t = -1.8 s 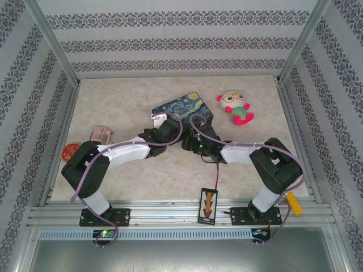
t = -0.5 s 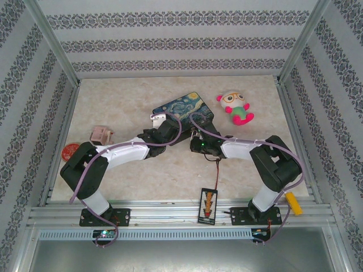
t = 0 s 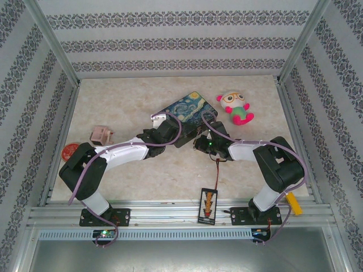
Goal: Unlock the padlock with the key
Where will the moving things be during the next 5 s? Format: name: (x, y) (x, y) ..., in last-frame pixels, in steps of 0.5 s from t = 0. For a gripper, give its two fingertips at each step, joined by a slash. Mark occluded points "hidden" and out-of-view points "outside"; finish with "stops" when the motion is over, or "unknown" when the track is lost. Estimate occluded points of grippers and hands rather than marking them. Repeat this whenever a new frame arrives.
Starry Night tin box: (187, 118) (189, 119) (189, 119) (188, 119) (188, 118) (188, 117) (188, 117) (192, 117) (193, 117) (194, 117) (197, 118)
brass padlock with key: (196, 142) (199, 141) (199, 140) (200, 140) (202, 137) (203, 134) (204, 134) (208, 129) (210, 127) hidden (216, 135)
robot's left gripper: (153, 132)/(173, 131) (160, 130)/(179, 131) (159, 132)/(179, 132) (159, 132)/(179, 132) (158, 132)/(178, 132) (158, 132)/(178, 132) (158, 132)/(178, 132) (153, 139)/(172, 141) (157, 128)/(178, 129) (182, 122)/(200, 130) (181, 124)/(200, 132)
robot's right gripper: (197, 144)/(197, 145) (199, 144)/(199, 144) (200, 143)/(200, 143) (201, 142)/(201, 142) (202, 140)/(202, 140) (203, 136)/(203, 136) (204, 136)/(204, 136) (209, 129)/(209, 129) (209, 130)/(209, 130) (210, 134)/(210, 134) (213, 138)/(214, 138)

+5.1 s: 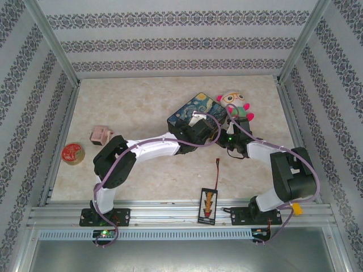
Starry Night tin box: (197, 118) (197, 118) (194, 118) (191, 117) (187, 117) (180, 115) (175, 114) stops
brass padlock with key: (216, 135) (216, 134) (218, 132) (219, 130) (219, 133) (214, 141) (210, 143) stops
robot's left gripper: (181, 124)/(200, 132) (180, 125)/(199, 133) (180, 126)/(198, 133) (173, 127)/(192, 133) (155, 123)/(174, 127) (145, 120)/(165, 123) (138, 120)/(157, 122) (132, 118)/(153, 120) (123, 129)/(145, 127) (121, 131)/(142, 128) (114, 131)/(136, 127)
robot's right gripper: (214, 138)/(214, 138) (214, 137)/(214, 137) (221, 129)/(221, 130) (222, 127)/(222, 127) (218, 138)/(219, 138) (212, 144)/(213, 144) (208, 147)/(208, 147) (205, 150)/(206, 150) (204, 146)/(206, 147) (207, 148)/(212, 150) (213, 141)/(219, 142)

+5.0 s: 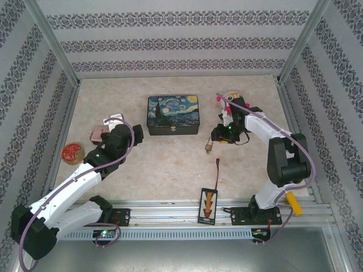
robot's left gripper: (114, 131)/(136, 127) (100, 140)/(122, 133) (100, 145)/(122, 141) (94, 139)/(116, 134) (98, 131)/(119, 130) (108, 128)/(128, 129) (112, 126)/(131, 128) stops
robot's right gripper: (213, 140)/(219, 142) (222, 134)/(231, 135) (237, 132)/(258, 134) (245, 132)/(267, 137) (244, 130)/(266, 134) (246, 131)/(268, 135) (247, 131)/(268, 135) (243, 130)/(262, 133) (239, 123)/(258, 125) (233, 122)/(252, 122) (233, 122)/(252, 122)

